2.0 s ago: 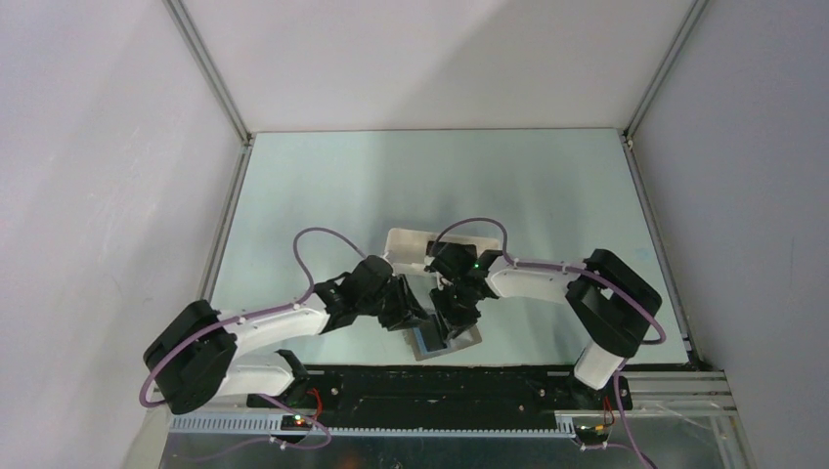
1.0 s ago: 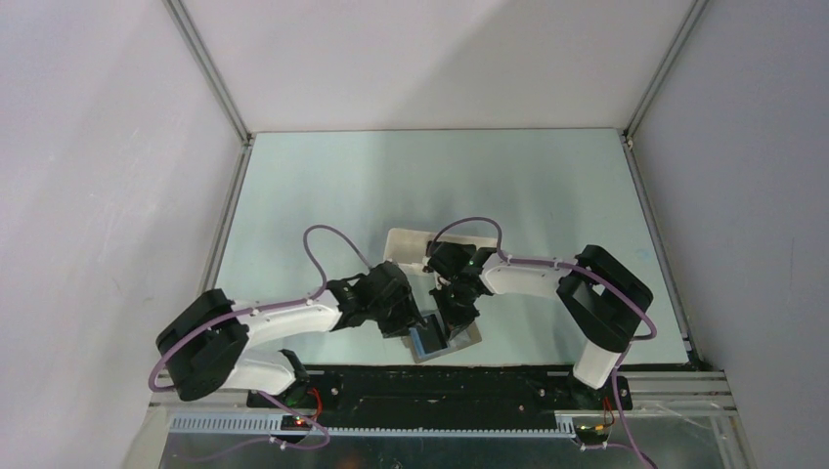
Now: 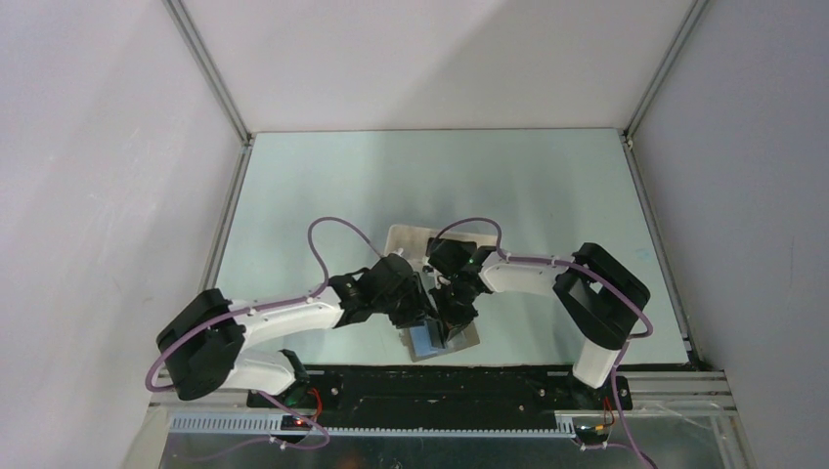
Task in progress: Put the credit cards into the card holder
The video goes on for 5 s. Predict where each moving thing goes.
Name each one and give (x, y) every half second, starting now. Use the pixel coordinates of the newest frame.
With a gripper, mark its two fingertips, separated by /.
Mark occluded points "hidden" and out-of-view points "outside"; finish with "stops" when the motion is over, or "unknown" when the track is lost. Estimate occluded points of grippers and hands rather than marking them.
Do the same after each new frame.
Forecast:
robot's left gripper: (428, 321)/(439, 317) (440, 316)/(450, 312) (472, 304)/(484, 300) (456, 313)/(469, 309) (421, 307)/(431, 302) (405, 298)/(415, 293) (412, 244)/(424, 239) (433, 236)/(442, 233) (437, 245)/(444, 242) stops
robot's right gripper: (446, 339)/(446, 339) (449, 329)/(472, 328) (482, 311)/(508, 314) (467, 313)/(491, 312) (440, 326)/(453, 324) (441, 277)/(451, 277) (455, 241)/(473, 244) (464, 244)/(478, 245) (465, 244)/(483, 246) (471, 250)/(476, 250) (473, 246)/(476, 246)

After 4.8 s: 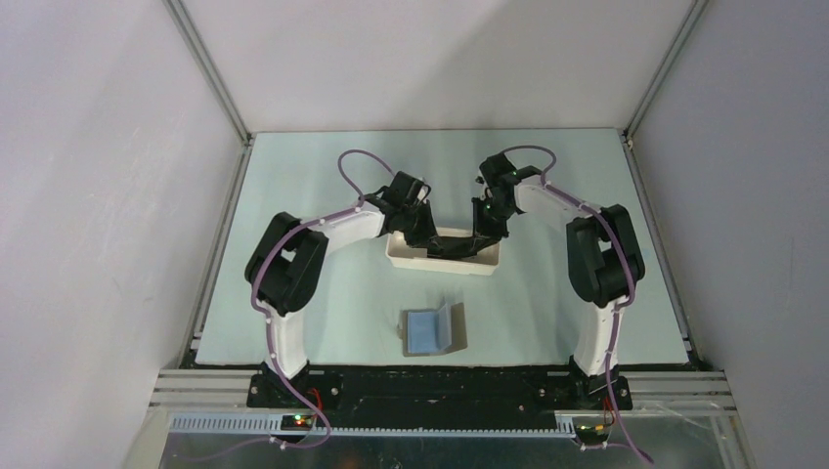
black credit card: (452, 247) (452, 247) (452, 247) (452, 247) (452, 247) (452, 247) (452, 247) (452, 247) (450, 254) (435, 302) (426, 332)

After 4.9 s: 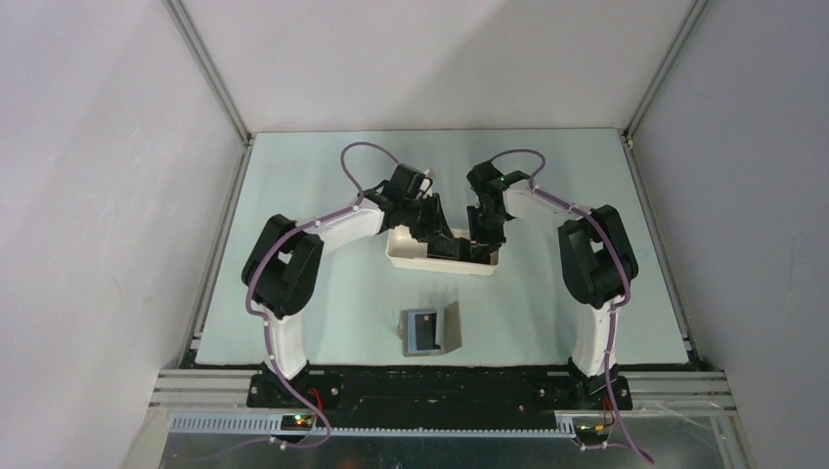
robot's left gripper: (447, 240)/(453, 239) (451, 238)/(452, 238) (449, 237)/(449, 237) (446, 245)/(446, 245) (446, 245)/(446, 245) (447, 247)/(452, 246) (454, 248)/(461, 246) (463, 242)/(463, 242) (471, 240)/(473, 239) (474, 239)/(481, 237) (479, 241)/(481, 240)
robot's right gripper: (473, 256)/(481, 256) (460, 255)/(486, 255) (457, 254)/(484, 255) (455, 251)/(480, 253) (468, 250)/(479, 250) (479, 241)/(485, 241) (482, 253)/(482, 253) (484, 253)/(484, 253) (486, 229)/(492, 230) (499, 231)/(506, 232) (498, 233)/(505, 235)

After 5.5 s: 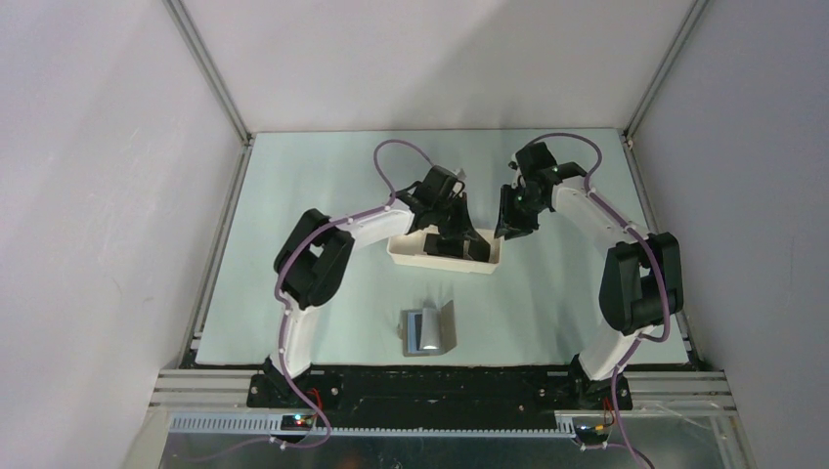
black credit card: (473, 244) (464, 234) (456, 224) (457, 215) (457, 206) (460, 207) (461, 210) (463, 225) (464, 242) (469, 249) (474, 253)
robot's left gripper: (477, 238)/(477, 238) (465, 235)/(465, 235) (453, 213)/(453, 213) (454, 201)/(454, 201) (448, 196)/(448, 196) (451, 190)/(451, 190) (449, 198)/(449, 198) (439, 200)/(439, 200) (434, 215)/(437, 213) (443, 241)/(459, 246) (446, 245)/(460, 265)
robot's right gripper: (497, 236)/(505, 237) (490, 238)/(508, 243) (485, 231)/(505, 243) (476, 229)/(485, 242) (480, 222)/(486, 233) (469, 210)/(469, 212) (472, 218)/(472, 218) (480, 229)/(480, 229) (473, 247)/(473, 247) (475, 258)/(475, 258) (475, 259)/(475, 259)

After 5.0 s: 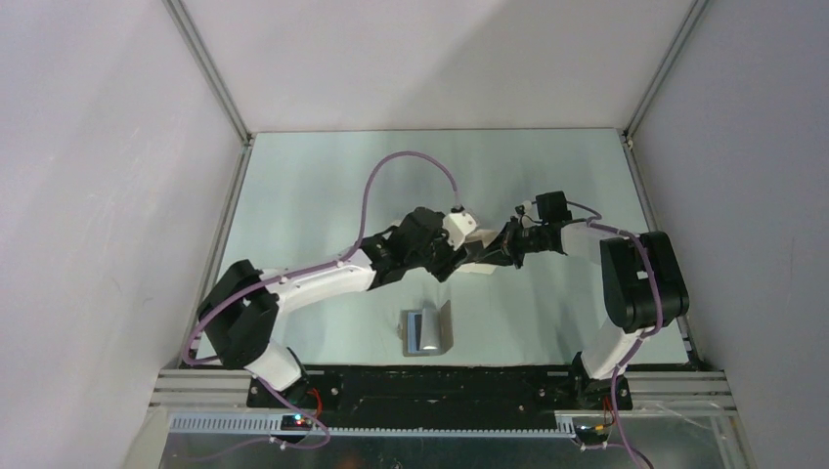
black credit card: (474, 253) hidden hidden hidden (478, 253) (478, 253) (478, 253) (476, 252) (467, 249) (458, 246) (457, 246)
robot's left gripper: (445, 244)/(459, 264) (460, 250)/(467, 268) (469, 255)/(470, 258) (469, 256)/(469, 256) (461, 248)/(461, 248) (459, 245)/(459, 245) (456, 248)/(458, 251) (451, 244)/(456, 252) (437, 224)/(445, 227) (434, 245)/(443, 246) (435, 243)/(444, 244)
robot's right gripper: (475, 259)/(475, 259) (476, 258)/(476, 258) (476, 256)/(476, 256) (474, 253)/(479, 262) (472, 245)/(482, 264) (476, 242)/(490, 261) (477, 244)/(492, 262) (478, 242)/(495, 260) (468, 244)/(484, 253) (467, 251)/(479, 257) (466, 249)/(474, 253)

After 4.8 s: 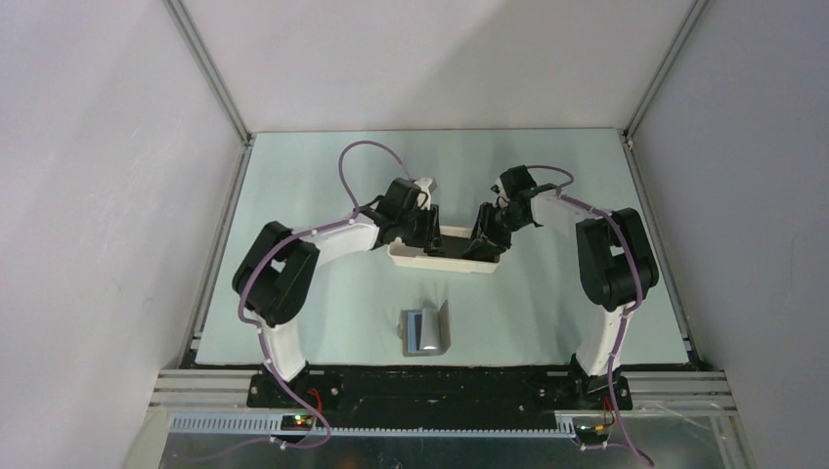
black credit card: (457, 246) (456, 245) (455, 243) (455, 240) (455, 234) (444, 280) (446, 308) (442, 298) (434, 258) stops
robot's left gripper: (433, 243)/(443, 244) (439, 243)/(443, 244) (439, 243)/(440, 244) (439, 243)/(441, 243) (428, 205)/(443, 208) (428, 241)/(439, 255) (440, 308)/(443, 320) (444, 303)/(444, 303) (441, 263)/(441, 263) stops
robot's right gripper: (466, 250)/(475, 255) (464, 247)/(470, 250) (466, 243)/(468, 244) (460, 242)/(460, 242) (464, 224)/(464, 224) (455, 281)/(455, 281) (455, 307)/(455, 307) (454, 289)/(474, 279) (460, 263)/(469, 262) (440, 250)/(440, 250) (437, 251)/(437, 251)

